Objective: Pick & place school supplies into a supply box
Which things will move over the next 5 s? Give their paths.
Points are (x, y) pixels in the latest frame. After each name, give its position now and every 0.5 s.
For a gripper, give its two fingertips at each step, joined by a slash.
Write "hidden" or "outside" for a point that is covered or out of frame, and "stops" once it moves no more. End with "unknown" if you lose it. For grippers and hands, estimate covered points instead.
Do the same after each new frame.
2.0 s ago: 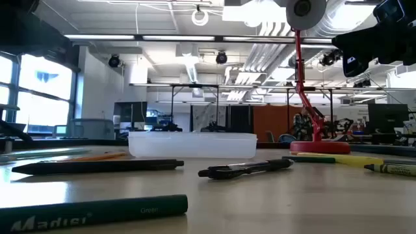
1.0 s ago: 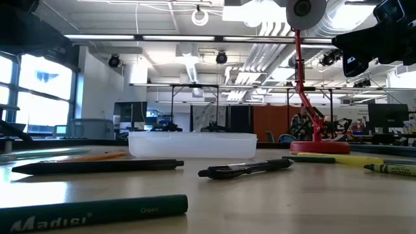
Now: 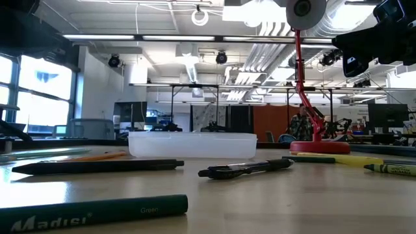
robot's right gripper: (335, 42)/(335, 42) (335, 42)/(335, 42) (335, 42)/(335, 42) (335, 42)/(335, 42) (335, 42)/(335, 42) (335, 42)/(335, 42) (335, 42)/(335, 42) (330, 40)/(330, 40) (326, 30)/(326, 30) (330, 13)/(330, 13) outside

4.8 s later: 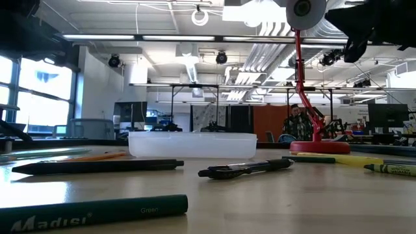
robot's left gripper: (58, 47)/(56, 46) (85, 6)/(84, 4) (95, 58)/(95, 57) (96, 86)/(96, 85) (105, 105)/(106, 104) (95, 128)/(101, 123) (81, 151)/(87, 149) (78, 156)/(84, 154) (81, 149)/(84, 149) (85, 151)/(90, 151) (90, 144)/(97, 144)
robot's right gripper: (325, 14)/(325, 14) outside outside outside outside outside outside outside outside outside outside

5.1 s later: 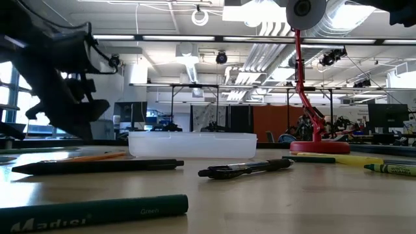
light green marker: (38, 150) (38, 150) (38, 150) (41, 151) (43, 151) (43, 151) (44, 151) (51, 151) (69, 150) (81, 150) (79, 148)
robot's left gripper: (87, 137)/(93, 137) (59, 143)/(66, 144) (64, 147)/(70, 148) (84, 140)/(85, 140) (93, 131)/(95, 131) (78, 140)/(85, 139) (75, 150)/(81, 150) (85, 150)/(86, 150) (102, 151)/(104, 151) (103, 156)/(112, 155) (98, 157)/(104, 157)

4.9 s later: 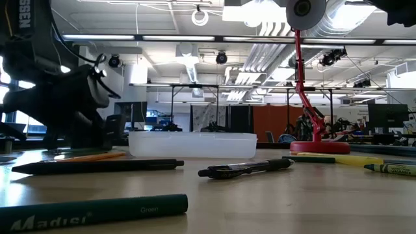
light green marker: (77, 150) (89, 141) (108, 126) (151, 102) (179, 125) (184, 145) (183, 153) stops
robot's left gripper: (98, 157)/(103, 157) (109, 154)/(110, 154) (144, 125)/(145, 125) (186, 109)/(187, 109) (220, 143)/(222, 143) (218, 143)/(222, 144) (185, 81)/(188, 82) (87, 51)/(92, 50) outside outside outside

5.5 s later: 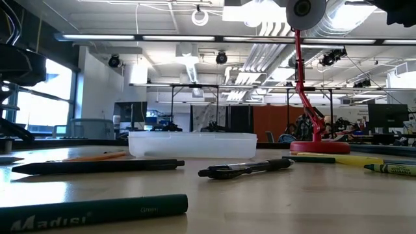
gray pen: (4, 160) (15, 160) (29, 160) (31, 159) (31, 159) (31, 159) (32, 159) (31, 155) (53, 141) (114, 122) (165, 111)
robot's left gripper: outside (23, 159)/(25, 158) (60, 155)/(63, 155) (64, 151)/(66, 150) (67, 153)/(71, 152) (76, 170)/(80, 171) (85, 171)/(89, 172) (87, 171)/(89, 171) (60, 116)/(62, 117) (162, 106)/(163, 107) (203, 130)/(204, 130)

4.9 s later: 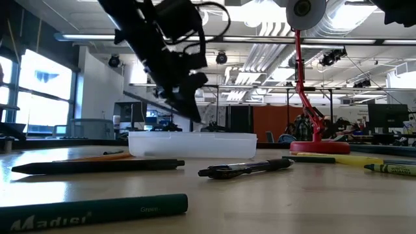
gray pen: (162, 107) (176, 127) (190, 147) (192, 151) stops
orange pen: (98, 158) (98, 158) (98, 158) (98, 158) (99, 158) (100, 158) (101, 158) (110, 159) (70, 160) (56, 158) (55, 158)
robot's left gripper: (199, 120)/(200, 120) (215, 141)/(217, 141) (222, 127)/(227, 128) (202, 80)/(206, 81) (110, 61)/(114, 62) (105, 115)/(110, 112) (121, 142)/(127, 139) (119, 157)/(125, 156) (89, 168)/(94, 168) (71, 159)/(75, 161) (60, 171)/(66, 172)

